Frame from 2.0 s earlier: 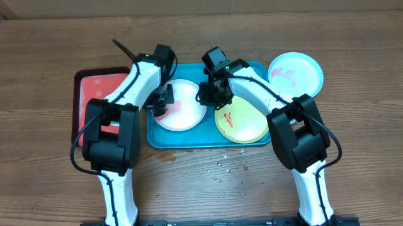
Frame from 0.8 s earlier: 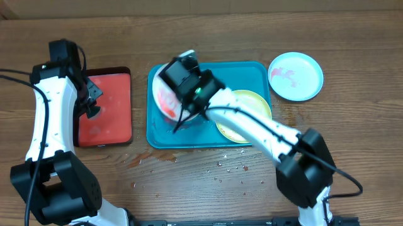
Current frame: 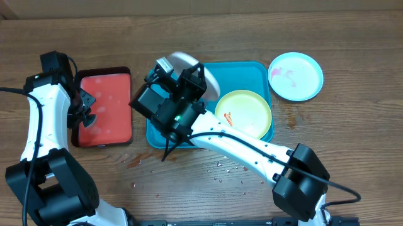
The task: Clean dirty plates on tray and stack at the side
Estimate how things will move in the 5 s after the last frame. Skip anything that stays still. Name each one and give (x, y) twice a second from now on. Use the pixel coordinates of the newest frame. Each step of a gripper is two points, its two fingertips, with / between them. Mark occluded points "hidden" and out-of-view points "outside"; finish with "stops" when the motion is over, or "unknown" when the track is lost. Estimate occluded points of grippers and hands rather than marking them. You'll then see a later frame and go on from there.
white plate: (193, 77) (226, 63) (285, 60) (302, 67) (299, 73) (297, 75) stops
yellow plate: (243, 116) (243, 116) (243, 116) (243, 116) (243, 116) (243, 116) (242, 116) (240, 117) (235, 117) (231, 117) (226, 117)
robot's right gripper: (203, 70)/(203, 70) (244, 57)/(244, 57) (324, 72)/(324, 72) (314, 70)/(329, 77) (252, 91)/(267, 87) (252, 95)/(267, 88) (254, 104)/(262, 100) (256, 108)/(264, 105) (257, 110)/(262, 109) (249, 110)/(254, 111) (249, 114)/(254, 115)

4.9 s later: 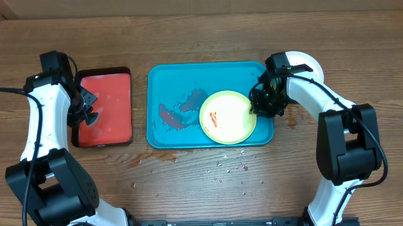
yellow plate: (228, 117) (221, 117) (212, 112) (202, 112) (198, 112) stops
dark green sponge: (89, 117) (93, 116) (110, 105) (162, 102) (190, 109) (189, 113) (181, 110) (196, 112) (163, 107) (132, 100) (104, 109)
robot's left gripper: (83, 112)/(83, 112) (87, 109)/(87, 109) (108, 98)/(108, 98) (164, 96)/(165, 96) (199, 104)/(199, 104) (184, 107)/(184, 107) (183, 102)/(183, 102) (193, 107)/(194, 107) (159, 100)/(160, 100) (123, 95)/(123, 95) (103, 109)/(104, 109)
robot's right gripper: (250, 113)/(255, 114) (242, 114)/(247, 114) (236, 114)/(237, 114) (224, 114)/(225, 114) stops

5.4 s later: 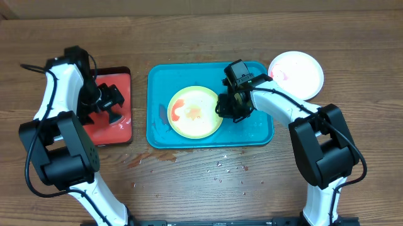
yellow plate: (195, 112) (196, 115) (212, 86) (208, 83) (205, 81) (202, 78) (241, 61) (285, 61) (300, 68) (296, 76) (296, 76)
robot's left gripper: (92, 119)/(118, 103) (76, 94)/(105, 74) stops
robot's right gripper: (222, 114)/(223, 114) (224, 115)/(224, 115) (240, 82)/(240, 82) (222, 60)/(222, 60) (207, 69)/(207, 69) (216, 71)/(216, 71) (263, 59)/(263, 59) (330, 71)/(330, 71) (313, 79)/(329, 89) (317, 81)/(347, 95) (294, 127)/(328, 132)

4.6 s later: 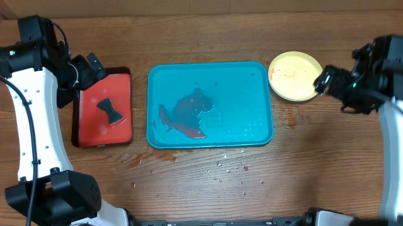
robot's left gripper: (77, 94)/(105, 74) (77, 94)/(105, 74) (77, 94)/(105, 74) (77, 94)/(105, 74) (77, 94)/(105, 74) (77, 94)/(105, 74) (77, 94)/(105, 74) (77, 94)/(105, 74) (77, 94)/(105, 74) (80, 97)/(108, 77) (110, 109)/(142, 101)
robot's right gripper: (311, 87)/(343, 98) (294, 133)/(328, 138) (292, 132)/(325, 138) (277, 129)/(306, 127) (275, 136)/(303, 129) (278, 134)/(308, 125) (284, 130)/(315, 124) (288, 128)/(320, 124) stops

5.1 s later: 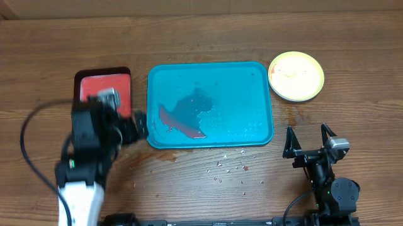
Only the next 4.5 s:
robot's left gripper: (112, 121)/(144, 114) (116, 130)/(147, 128) (121, 128)/(154, 132) (117, 128)/(150, 132) (114, 133)/(146, 133) stops

